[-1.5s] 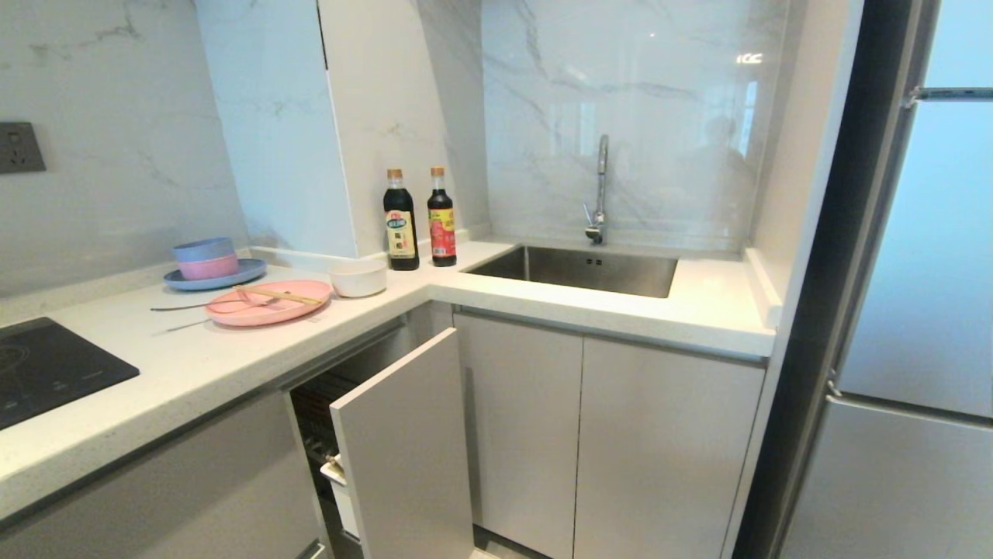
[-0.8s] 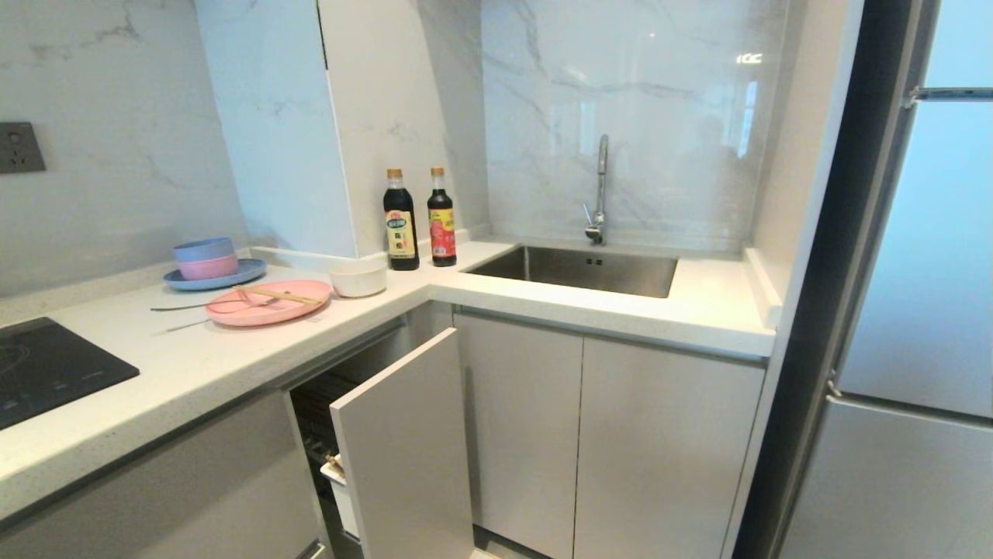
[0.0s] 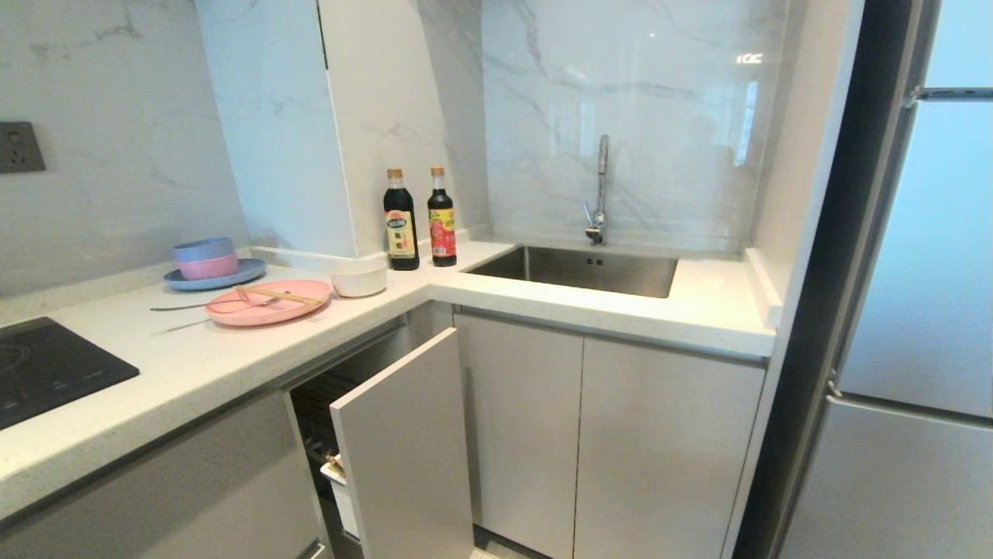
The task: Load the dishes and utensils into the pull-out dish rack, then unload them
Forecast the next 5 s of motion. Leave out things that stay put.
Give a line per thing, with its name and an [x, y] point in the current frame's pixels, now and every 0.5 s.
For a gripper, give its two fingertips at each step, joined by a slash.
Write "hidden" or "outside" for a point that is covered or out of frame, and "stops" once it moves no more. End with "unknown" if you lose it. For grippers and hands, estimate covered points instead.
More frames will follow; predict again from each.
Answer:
pull-out dish rack drawer: [385, 457] [385, 457] [385, 457] [385, 457] [385, 457] [385, 457] [385, 457] [385, 457] [385, 457] [392, 458] [409, 462]
robot's left gripper: outside outside outside [121, 104]/[122, 103] [292, 223]/[294, 223] [358, 291]/[359, 291] [377, 326]/[378, 326] [385, 354]/[386, 354] [390, 365]/[391, 366] [402, 373]/[403, 373] [430, 385]/[431, 385]

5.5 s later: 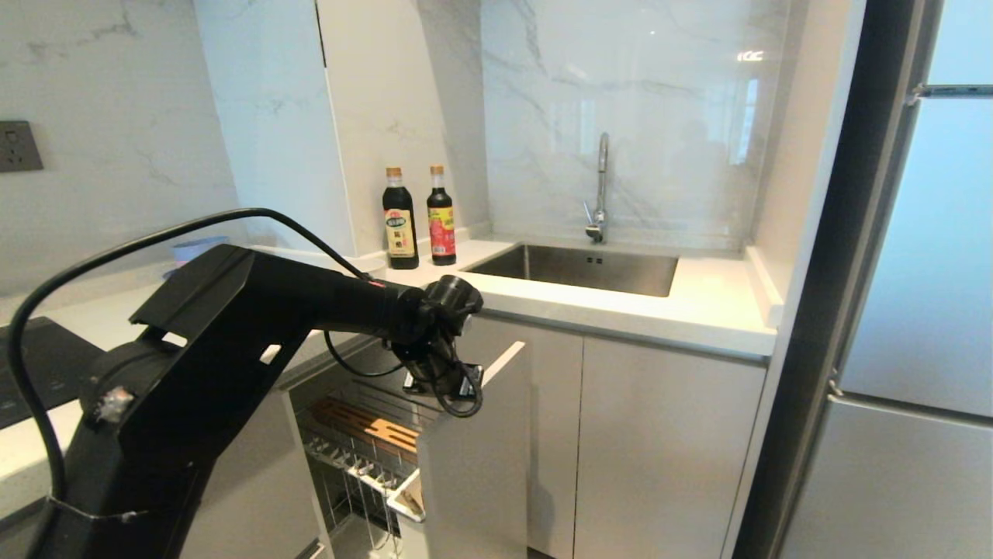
pull-out dish rack drawer: [424, 464] [434, 468] [445, 471] [453, 474] stops
robot's left gripper: [461, 399]/[462, 399] [496, 414]/[497, 415] [513, 422]/[514, 422] [523, 432]/[524, 432] [511, 419]/[512, 419] [481, 362]/[482, 362] [430, 280]/[431, 280] [208, 177]/[210, 177] outside outside outside

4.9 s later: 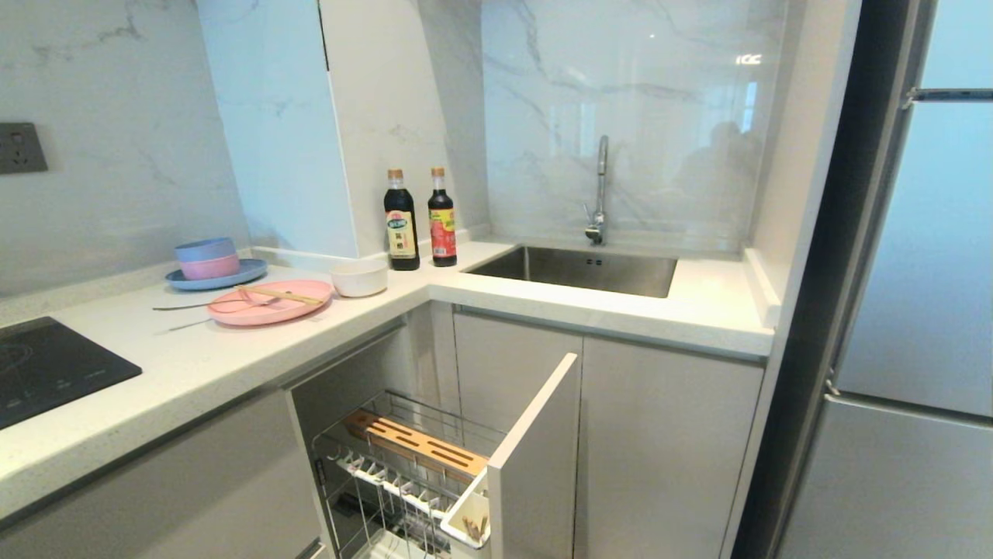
pull-out dish rack drawer: [453, 474] [453, 474] [453, 472] [450, 465] [445, 453] [439, 443] [432, 431] [425, 419] [419, 408] [413, 398] [413, 398]
white bowl: [358, 278] [358, 278] [357, 276] [348, 260] [330, 234] [305, 205] [272, 172] [222, 135] [166, 96] [115, 60] [113, 59]
pink plate: [270, 303] [270, 303] [269, 301] [253, 288] [225, 267] [189, 245] [141, 222] [94, 193] [49, 162] [6, 133] [5, 133]

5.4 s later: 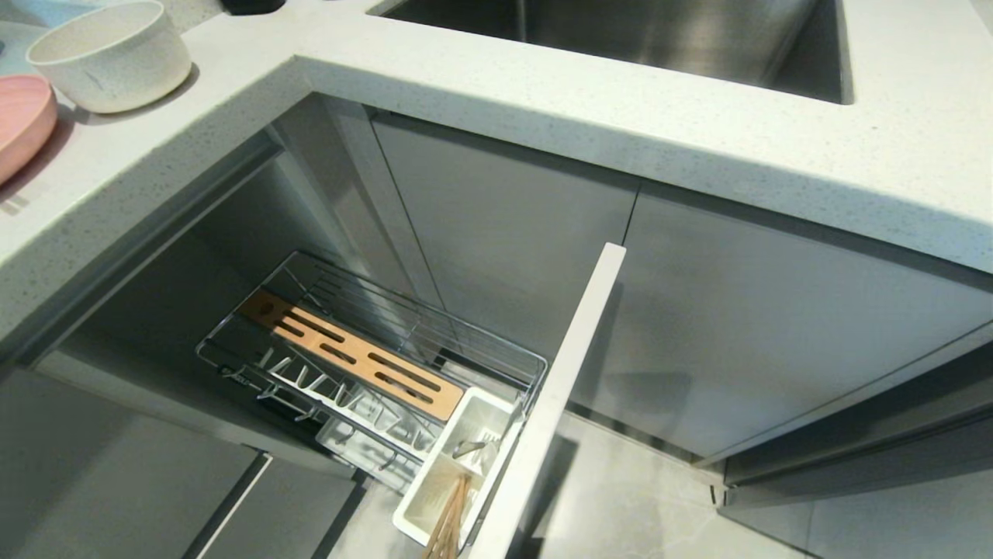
robot's left gripper: outside outside outside [67, 44]/[108, 43] [20, 11]/[116, 5] [28, 5]/outside [71, 40]/[181, 33] [86, 48]/[196, 41] [116, 46]/[164, 43] [129, 36]/[132, 36] outside

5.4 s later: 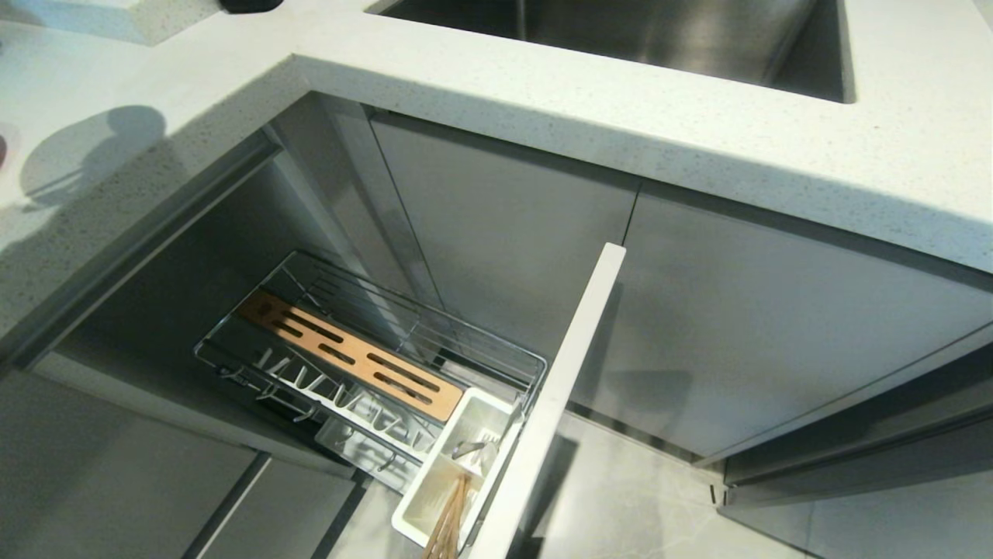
white bowl: hidden hidden [121, 172] [183, 233] [265, 254] [340, 281] [416, 309] [416, 309] [417, 320] [420, 324] [421, 328]
robot's left gripper: outside outside [72, 31]/[71, 27] [152, 143]/[152, 140] [282, 200]/[283, 198] [367, 249]/[367, 247] [399, 262]/[399, 261] [394, 268]/[394, 266] [394, 282]/[394, 280] [395, 290]/[395, 289] [395, 300]/[394, 294]

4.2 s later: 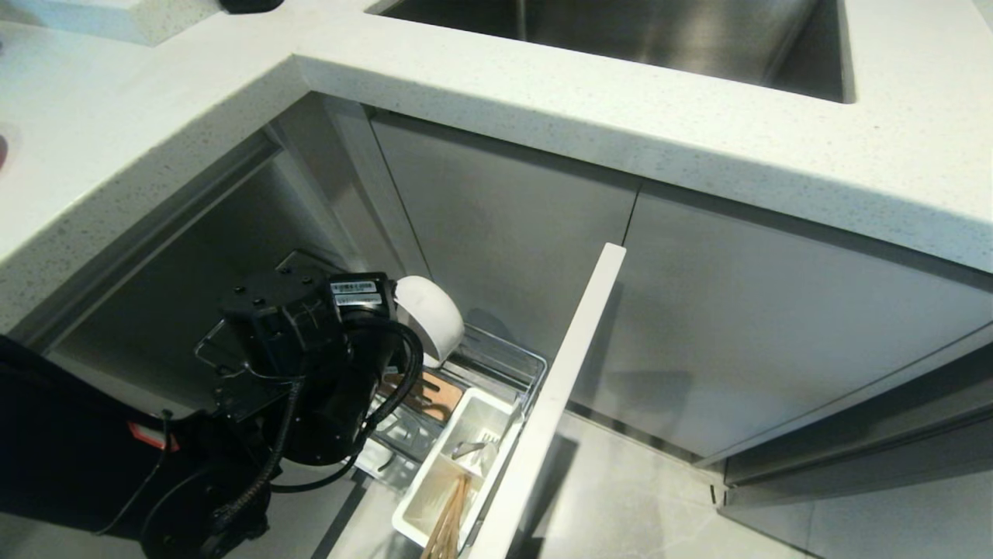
robot's left gripper: [395, 285]/[394, 284] [395, 293]/[394, 291] [398, 317]/[394, 290] [395, 353]/[395, 292] [355, 362]/[360, 311] [296, 347]/[297, 345] [34, 144]/[35, 142] outside stops

